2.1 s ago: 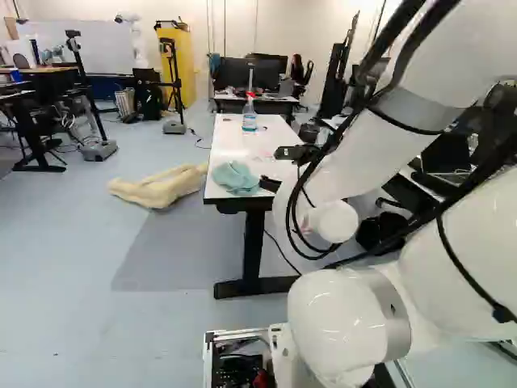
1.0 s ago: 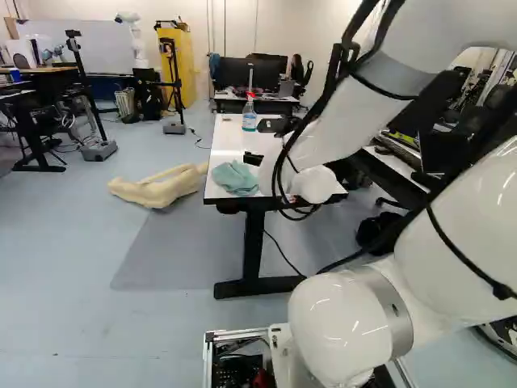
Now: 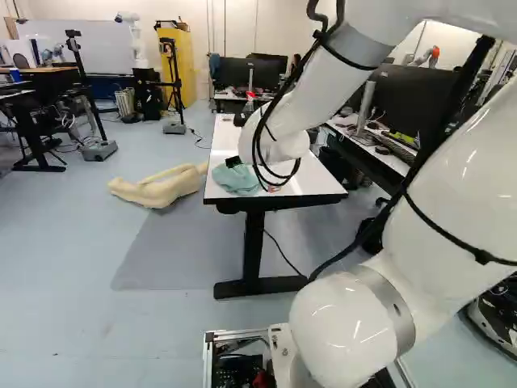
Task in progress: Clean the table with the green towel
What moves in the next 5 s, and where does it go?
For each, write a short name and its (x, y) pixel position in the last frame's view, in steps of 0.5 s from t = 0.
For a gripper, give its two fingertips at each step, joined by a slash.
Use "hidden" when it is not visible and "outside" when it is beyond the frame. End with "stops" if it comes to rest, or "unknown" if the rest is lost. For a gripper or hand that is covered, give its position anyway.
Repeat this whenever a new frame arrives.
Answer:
green towel: (237, 178) (237, 178) (238, 178) (238, 178) (238, 179) (239, 176) (240, 174) (241, 170) (245, 158) (250, 151) (253, 147)
robot's right gripper: (233, 165)/(265, 160) (230, 170)/(261, 165) (227, 172)/(258, 166) (226, 170)/(256, 165) (226, 176)/(256, 171) (233, 177)/(247, 174) (238, 175)/(242, 174) (241, 164)/(245, 164) (246, 151)/(250, 151) (252, 144)/(255, 144) (255, 140)/(259, 139)

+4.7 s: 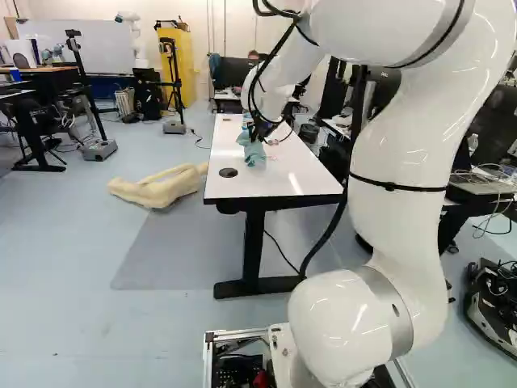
green towel: (252, 149) (254, 146) (254, 152) (255, 156) (255, 158) (256, 160) (259, 160) (263, 159) (268, 158) (273, 155) (272, 152)
robot's right gripper: (253, 142)/(257, 142) (255, 139)/(258, 139) (255, 146)/(258, 146) (254, 153)/(258, 153) (254, 155)/(258, 155) (255, 159)/(258, 158) (255, 160)/(259, 160) (264, 159)/(267, 159) (273, 158)/(277, 158) (277, 154)/(281, 155) (273, 151)/(276, 151)

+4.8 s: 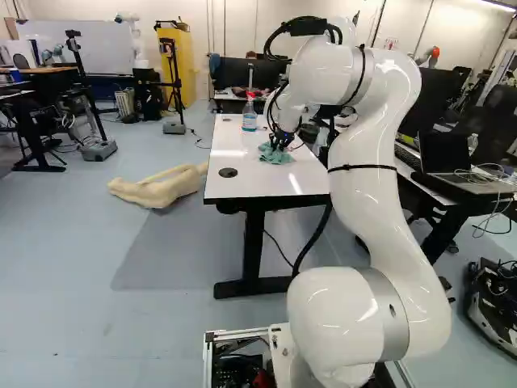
green towel: (275, 154) (268, 151) (261, 149) (256, 152) (251, 155) (255, 157) (263, 156) (272, 156) (273, 154) (268, 152) (264, 150)
robot's right gripper: (276, 152)/(279, 152) (268, 149)/(271, 149) (259, 149)/(262, 149) (250, 151)/(253, 151) (246, 154)/(250, 154) (254, 156)/(258, 156) (264, 156)/(267, 156) (273, 155)/(277, 155) (278, 152)/(281, 152) (272, 149)/(275, 149) (263, 149)/(266, 149)

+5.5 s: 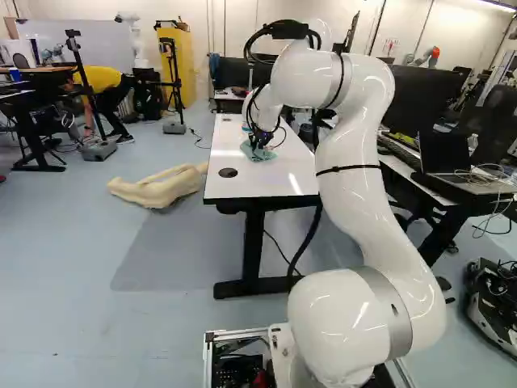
green towel: (258, 151) (254, 155) (258, 160) (261, 162) (261, 162) (261, 162) (261, 159) (262, 157) (261, 152) (262, 146) (263, 142)
robot's right gripper: (255, 151)/(258, 151) (253, 155)/(256, 155) (256, 160)/(259, 159) (260, 160)/(264, 160) (261, 155)/(265, 155) (263, 158)/(266, 158) (263, 161)/(267, 160) (263, 156)/(267, 155) (262, 144)/(266, 143) (262, 139)/(266, 139) (265, 136)/(268, 135)

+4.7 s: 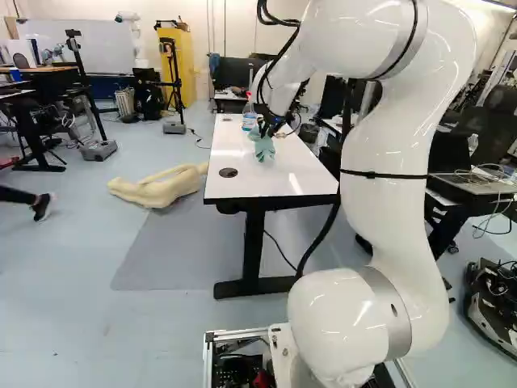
robot's right gripper: (263, 138)/(267, 138) (265, 134)/(269, 134) (266, 132)/(269, 132) (265, 134)/(269, 134) (264, 138)/(267, 138) (264, 142)/(267, 142) (264, 146)/(267, 146) (265, 148)/(268, 148) (269, 146)/(272, 146) (268, 150)/(271, 150) (263, 153)/(266, 153)

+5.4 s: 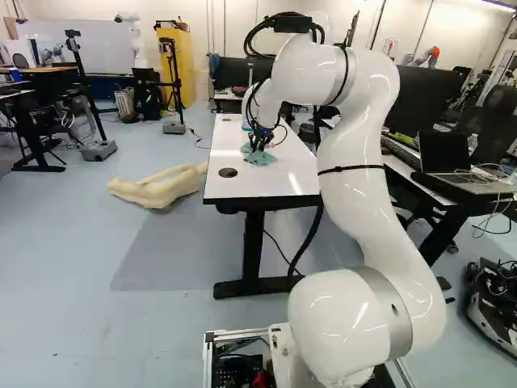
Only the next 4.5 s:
green towel: (258, 154) (250, 153) (254, 150) (262, 150) (272, 151) (272, 154) (264, 156) (256, 157) (251, 158) (250, 154)
robot's right gripper: (256, 154)/(259, 154) (248, 153)/(251, 152) (254, 150)/(257, 150) (263, 150)/(266, 150) (272, 150)/(275, 150) (271, 153)/(274, 153) (262, 155)/(265, 155) (252, 157)/(256, 156) (249, 156)/(253, 156) (250, 150)/(253, 149)

